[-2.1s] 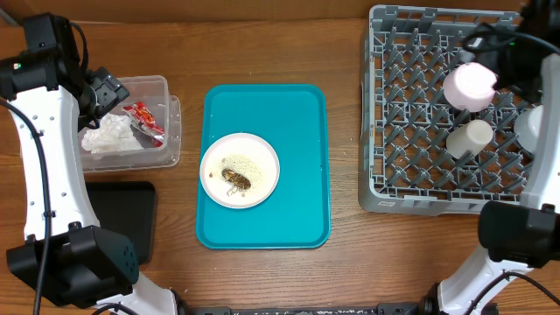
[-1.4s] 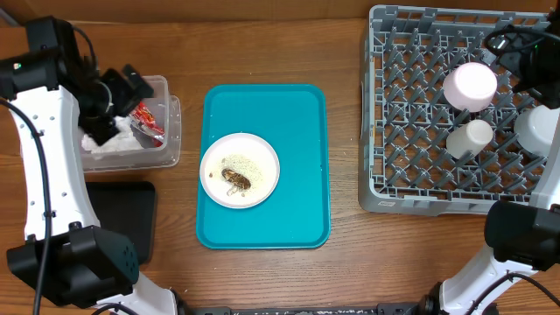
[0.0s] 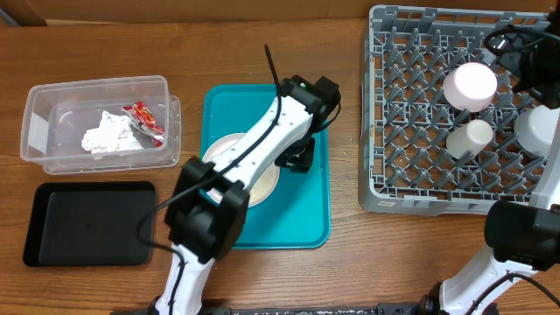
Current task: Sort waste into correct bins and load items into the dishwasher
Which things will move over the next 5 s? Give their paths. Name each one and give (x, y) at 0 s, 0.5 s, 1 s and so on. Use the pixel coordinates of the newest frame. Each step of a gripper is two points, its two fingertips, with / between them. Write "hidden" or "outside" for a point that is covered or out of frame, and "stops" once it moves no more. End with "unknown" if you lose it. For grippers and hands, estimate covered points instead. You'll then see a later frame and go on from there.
pale pink plate: (240, 171) (240, 171) (240, 171) (235, 169) (231, 167) (224, 163) (210, 151) (188, 148) (140, 177) (106, 191) (97, 194)
white rice: (242, 174) (242, 174) (242, 174) hidden hidden hidden hidden (191, 155) (143, 183) (110, 199) (102, 205)
robot's left gripper: (267, 165)/(290, 170) (275, 168)/(289, 171) (274, 168)/(287, 169) (275, 170)/(282, 171) (275, 174)/(275, 174) (269, 170)/(269, 170) (268, 157)/(269, 157) (229, 145)/(229, 145) (186, 165)/(186, 165) (143, 165)/(143, 165) (130, 164)/(130, 164)

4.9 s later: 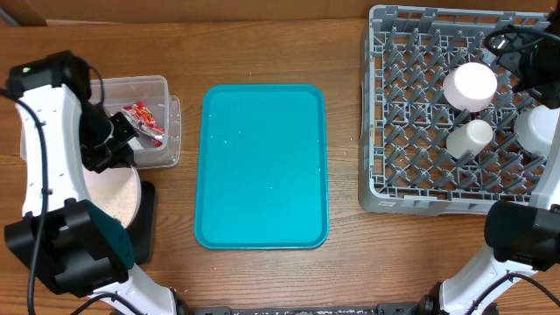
pale pink plate: (98, 193) (95, 198) (102, 206) (99, 204) (91, 198) (89, 193) (88, 189) (87, 186) (87, 186) (100, 180) (165, 154)
brown food scrap: hidden (98, 226) (102, 235) (91, 243) (87, 251) (87, 251) (87, 251) (87, 251) (87, 251) (87, 251) hidden
white rice: (102, 203) (99, 214) (103, 227) (99, 233) stops
robot's left gripper: (134, 165)/(134, 165) (118, 163)/(118, 163) (112, 174)/(112, 174) (99, 173)/(99, 172) (76, 171)/(76, 170) (76, 167)/(76, 167) (72, 158)/(72, 157) (70, 162)/(70, 162) (71, 162)/(71, 161) (80, 160)/(80, 160) (176, 137)/(176, 137)

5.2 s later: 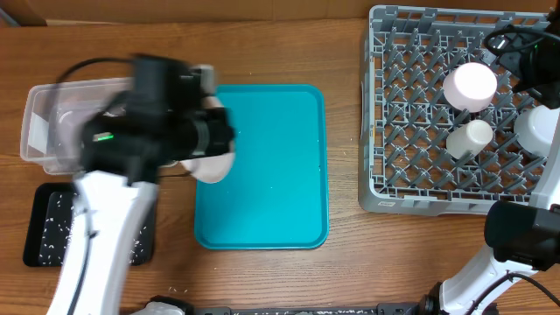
pale pink plate: (203, 140) (260, 134) (262, 152) (261, 159) (263, 162) (263, 162) (263, 162) (263, 161) (297, 125) (375, 48) (420, 19)
robot's left gripper: (229, 131)/(229, 131) (301, 144)/(301, 144) (294, 167)/(294, 167) (273, 165)/(299, 172) (187, 101)/(236, 88) (71, 109)/(123, 84) (39, 121)/(90, 92) stops
robot's right gripper: (488, 62)/(533, 92) (488, 62)/(533, 92) (488, 62)/(533, 92) (490, 37)/(532, 68) (373, 50)/(411, 69) (301, 128)/(334, 130) (287, 163)/(314, 163) (292, 165)/(301, 166) (316, 121)/(316, 121) (435, 59)/(436, 59) (472, 30)/(472, 30)

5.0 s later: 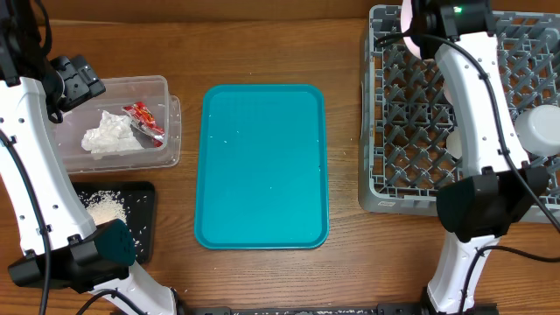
pale pink plate: (420, 19) (400, 41) (394, 45) (394, 38) stops
robot's right gripper: (472, 30)/(472, 30) (440, 49)/(440, 49) (413, 64)/(445, 66) (407, 56)/(452, 71) (357, 124)/(415, 128) (359, 140)/(417, 137) (425, 116)/(481, 120) (412, 152)/(455, 154) (422, 165)/(463, 169) (426, 170)/(466, 180) (427, 170)/(468, 180)

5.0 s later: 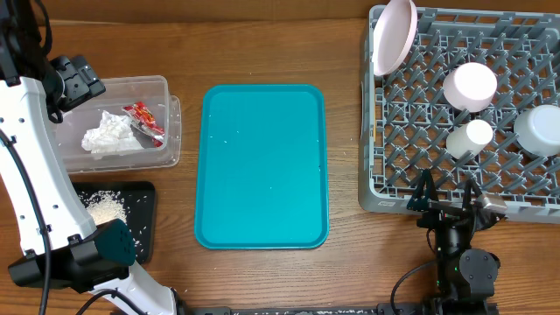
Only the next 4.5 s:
robot's left gripper: (39, 121)/(90, 92) (39, 121)/(90, 92) (46, 112)/(96, 85) (87, 131)/(139, 117) (118, 168)/(170, 162) (133, 181)/(181, 176) (134, 190)/(180, 182) stops

